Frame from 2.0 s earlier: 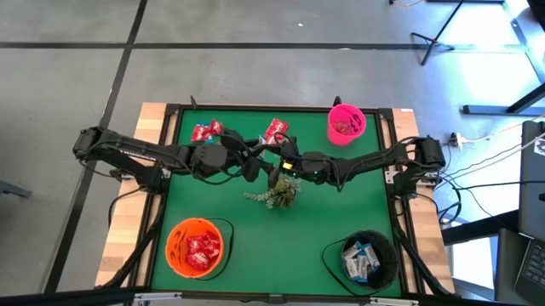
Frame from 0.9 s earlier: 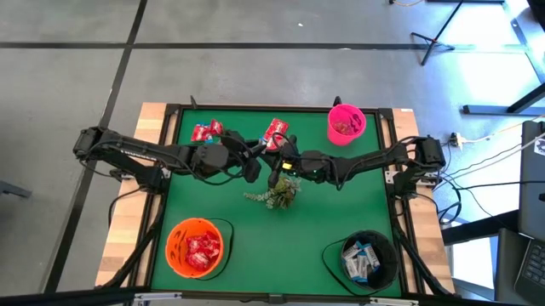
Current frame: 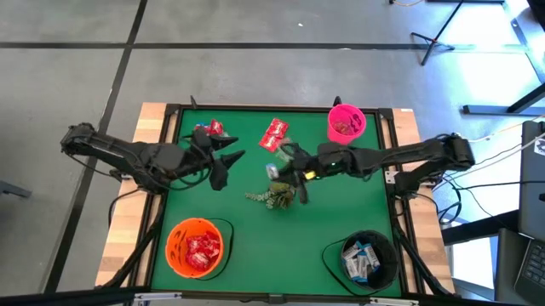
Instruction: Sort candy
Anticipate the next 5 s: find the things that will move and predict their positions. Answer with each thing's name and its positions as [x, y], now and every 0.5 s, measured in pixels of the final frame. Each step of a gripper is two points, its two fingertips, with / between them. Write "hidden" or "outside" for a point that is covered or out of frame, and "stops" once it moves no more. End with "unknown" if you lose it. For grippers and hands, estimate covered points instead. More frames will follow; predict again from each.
blue and white candy bar: [272, 172] [313, 207] [351, 237] [360, 250] stops
robot's left gripper: [238, 139]/[245, 151] [237, 146]/[244, 157] [237, 148]/[244, 159] [242, 157]/[248, 169] [241, 152]/[247, 163] [229, 139]/[237, 148] [213, 134]/[222, 141] [216, 139]/[224, 146] [214, 149]/[222, 154] [216, 152]/[218, 153] [229, 155]/[229, 155]
robot's right gripper: [271, 180]/[271, 178] [316, 215]/[315, 213] [361, 252]/[360, 250] [373, 271]/[374, 261] [357, 253]/[357, 244] [313, 169]/[317, 159] [287, 157]/[290, 148] [282, 162]/[285, 153] [284, 162]/[287, 153] [283, 162]/[286, 153] [280, 161]/[282, 152]

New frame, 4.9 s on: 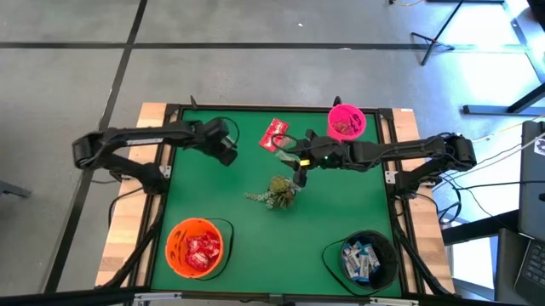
small pink wrapped candy: hidden [254, 167] [255, 171] [257, 174] [259, 176] [261, 178] [262, 179] [262, 179] [296, 143] [339, 122] [354, 118]
robot's left gripper: [225, 153]/[225, 153] [243, 167]/[243, 167] [252, 177]/[252, 177] [251, 184]/[251, 184] [254, 183]/[254, 183] [258, 183]/[258, 183] [258, 183]/[258, 184] [256, 177]/[256, 183] [238, 146]/[242, 154] [235, 144]/[240, 151] [239, 143]/[243, 149]
robot's right gripper: [281, 161]/[284, 152] [271, 163]/[272, 153] [262, 176]/[262, 166] [262, 173]/[261, 164] [262, 177]/[261, 168] [264, 182]/[262, 172] [263, 178]/[263, 178] [264, 179]/[264, 178] [293, 141]/[293, 141] [344, 117]/[345, 116] [356, 115]/[360, 113]

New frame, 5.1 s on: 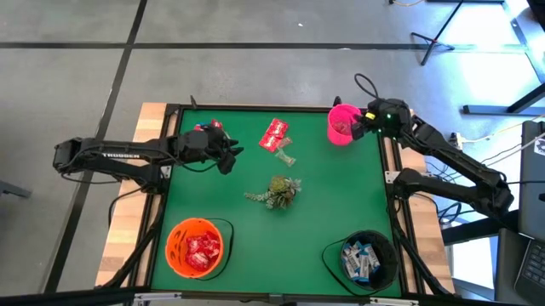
red candy packet: [200, 133] hidden hidden hidden hidden hidden hidden hidden hidden hidden [221, 168]
robot's left gripper: [239, 143]/[243, 149] [230, 137]/[235, 142] [205, 134]/[212, 137] [194, 137]/[202, 139] [195, 141]/[202, 143] [199, 142]/[199, 142] [207, 138]/[207, 138] [205, 135]/[211, 137] [203, 139]/[207, 141] [211, 138]/[211, 138] [218, 171]/[218, 171]
robot's right gripper: [355, 115]/[360, 113] [341, 114]/[347, 109] [340, 114]/[345, 109] [339, 116]/[344, 111] [338, 117]/[343, 111] [338, 119]/[343, 114] [338, 119]/[343, 114] [336, 122]/[340, 118] [335, 121]/[339, 116] stops

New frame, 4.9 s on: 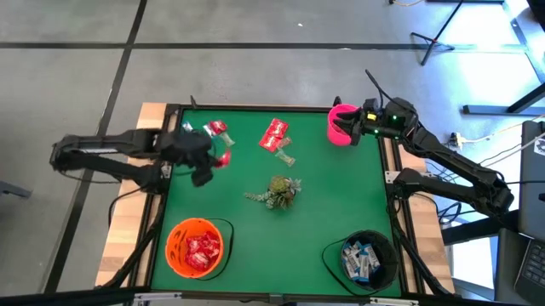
red candy packet: [222, 159] [218, 205] [199, 235] [197, 244] stops
robot's left gripper: [220, 163]/[220, 163] [213, 208]/[213, 208] [195, 244]/[195, 244] [193, 239]/[194, 247] [199, 157]/[204, 164] [196, 121]/[204, 128] [188, 132]/[194, 139] [188, 132]/[194, 139] [191, 134]/[196, 139] [194, 135]/[194, 135] [208, 132]/[208, 132]
robot's right gripper: [334, 120]/[337, 115] [329, 124]/[331, 117] [327, 126]/[329, 118] [325, 133]/[326, 125] stops

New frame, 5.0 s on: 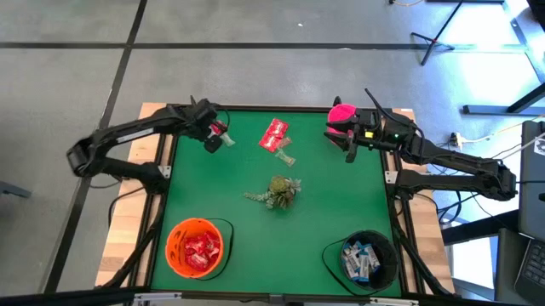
blue and white candy bar: hidden [231, 157] hidden hidden hidden hidden hidden hidden hidden [244, 167] [263, 178]
robot's left gripper: [208, 132]/[208, 132] [233, 141]/[233, 141] [234, 153]/[236, 156] [233, 161]/[237, 170] [232, 161]/[235, 167] [234, 163]/[237, 167] [234, 162]/[237, 168] [232, 164]/[236, 171] [232, 165]/[232, 165] [244, 169]/[244, 169] [259, 183]/[259, 183]
robot's right gripper: [324, 132]/[326, 124] [306, 145]/[307, 136] [297, 149]/[297, 139] [298, 154]/[298, 144] [298, 154]/[298, 144] [298, 154]/[298, 144] [298, 154]/[298, 144] [298, 153]/[298, 144] [298, 153]/[298, 144] [292, 165]/[291, 154] [273, 180]/[271, 168]

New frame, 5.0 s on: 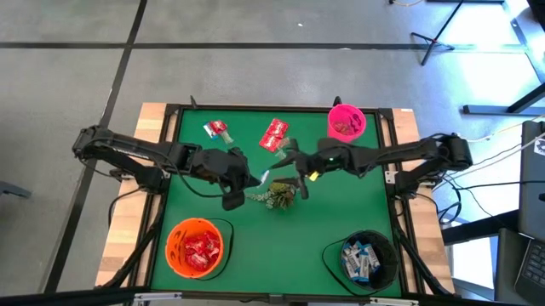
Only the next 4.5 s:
blue and white candy bar: [263, 178] [263, 179] [263, 183] [263, 183] [271, 187] [290, 191] [326, 213] [354, 234] [362, 246] [362, 253]
robot's left gripper: [259, 183]/[259, 183] [259, 184]/[259, 184] [259, 183]/[259, 184] [258, 172]/[259, 181] [246, 151]/[249, 162] [243, 148]/[247, 159] [243, 158]/[247, 166] [244, 160]/[247, 168] [244, 167]/[247, 176] [243, 165]/[246, 173]
robot's right gripper: [273, 180]/[271, 168] [261, 188]/[257, 171] [261, 186]/[260, 181] [261, 186]/[261, 183] [270, 191]/[269, 189] [289, 194]/[288, 192] [330, 217]/[330, 214] [359, 246]/[359, 244] [360, 253]/[360, 248] [339, 234]/[339, 220]

